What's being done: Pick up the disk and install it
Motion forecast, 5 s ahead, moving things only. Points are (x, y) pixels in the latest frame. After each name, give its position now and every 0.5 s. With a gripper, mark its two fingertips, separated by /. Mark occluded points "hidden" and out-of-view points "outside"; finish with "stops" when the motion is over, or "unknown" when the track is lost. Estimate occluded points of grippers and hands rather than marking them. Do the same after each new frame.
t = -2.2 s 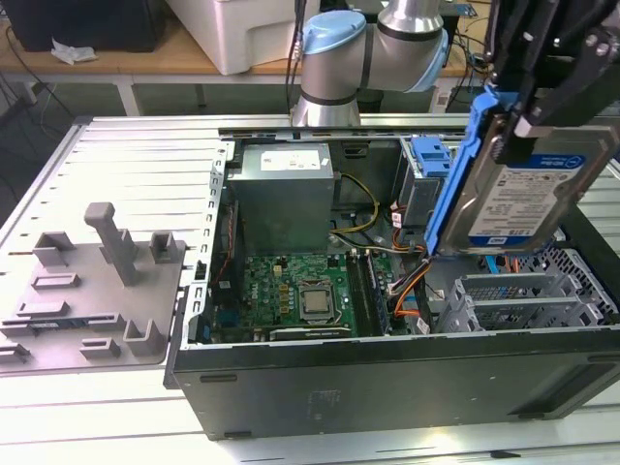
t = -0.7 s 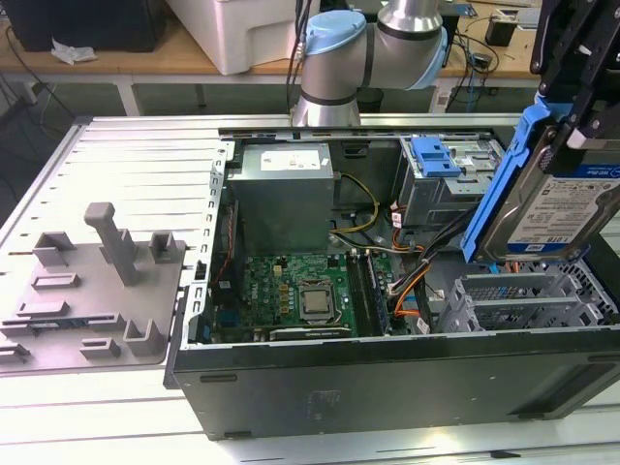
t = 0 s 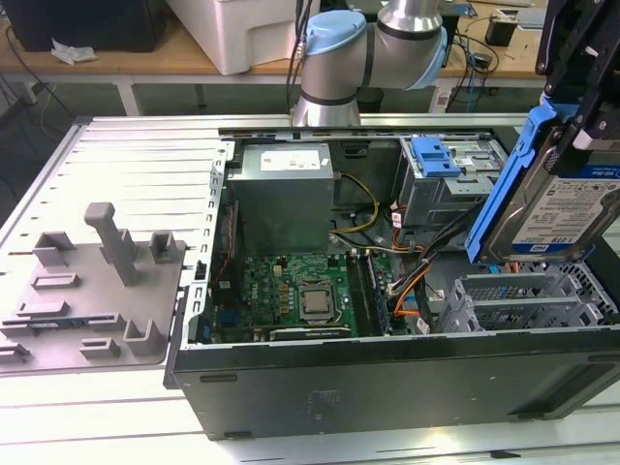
gripper: (543, 149)/(560, 171) (545, 149)/(561, 172) (545, 150)/(562, 172) (545, 151)/(562, 174) (544, 152)/(562, 175) (546, 154)/(564, 176) (547, 155)/(565, 178) (547, 158)/(565, 181) stops

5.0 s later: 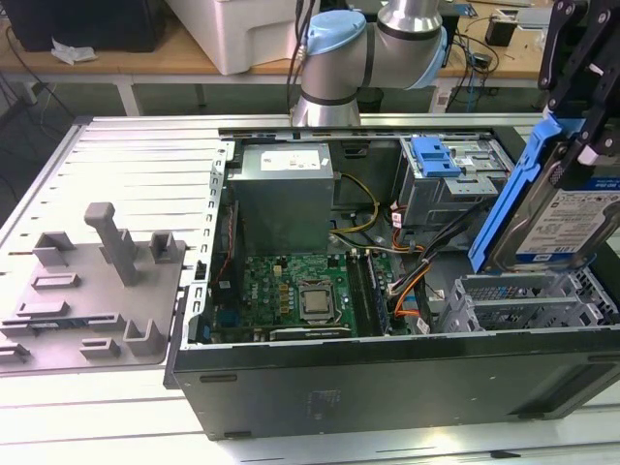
hard disk in blue caddy: (570, 201) (569, 203) (568, 205) (567, 207) (566, 209) stops
gripper: (546, 162)/(563, 184) (545, 164)/(562, 186) (543, 166)/(560, 189) (542, 168)/(559, 191) (541, 170)/(558, 193) (540, 173)/(557, 196) stops

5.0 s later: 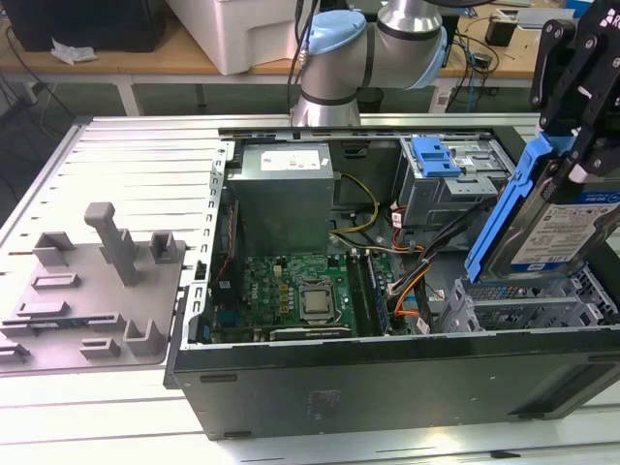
gripper: (538, 176)/(556, 199) (538, 177)/(555, 200) (537, 178)/(555, 201) (537, 180)/(555, 203) (537, 182)/(555, 205) (537, 184)/(555, 208) stops

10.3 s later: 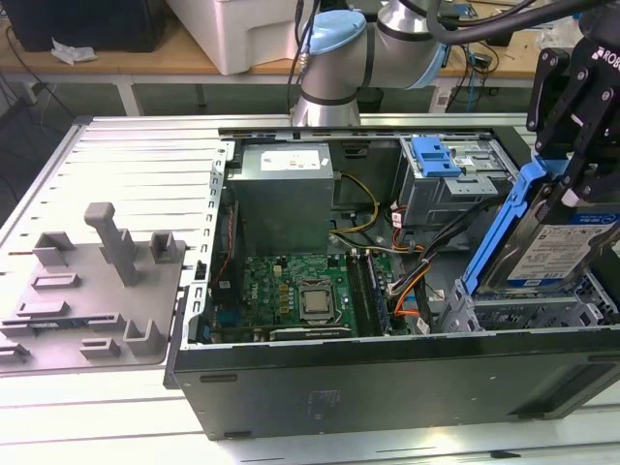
hard disk in blue caddy: (561, 232) (560, 233) (560, 234) (559, 235) (559, 236) (558, 237) (557, 239) (556, 240) stops
gripper: (534, 196)/(550, 219) (534, 197)/(550, 220) (533, 197)/(549, 221) (533, 198)/(548, 222) (532, 200)/(547, 223) (531, 201)/(547, 224) (530, 202)/(546, 226) (530, 204)/(545, 227) (529, 205)/(544, 229) stops

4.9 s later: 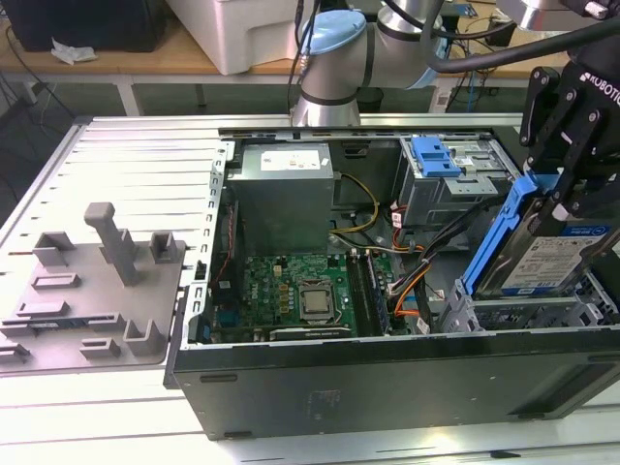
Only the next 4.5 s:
hard disk in blue caddy: (554, 243) (553, 244) (551, 247) (549, 250) (548, 252) (547, 254) (545, 256) (544, 257) stops
gripper: (527, 208)/(542, 231) (526, 209)/(541, 232) (524, 213)/(538, 236) (522, 216)/(537, 239) (521, 218)/(535, 241) (520, 220)/(534, 243) (519, 222)/(533, 245) (518, 223)/(532, 246) stops

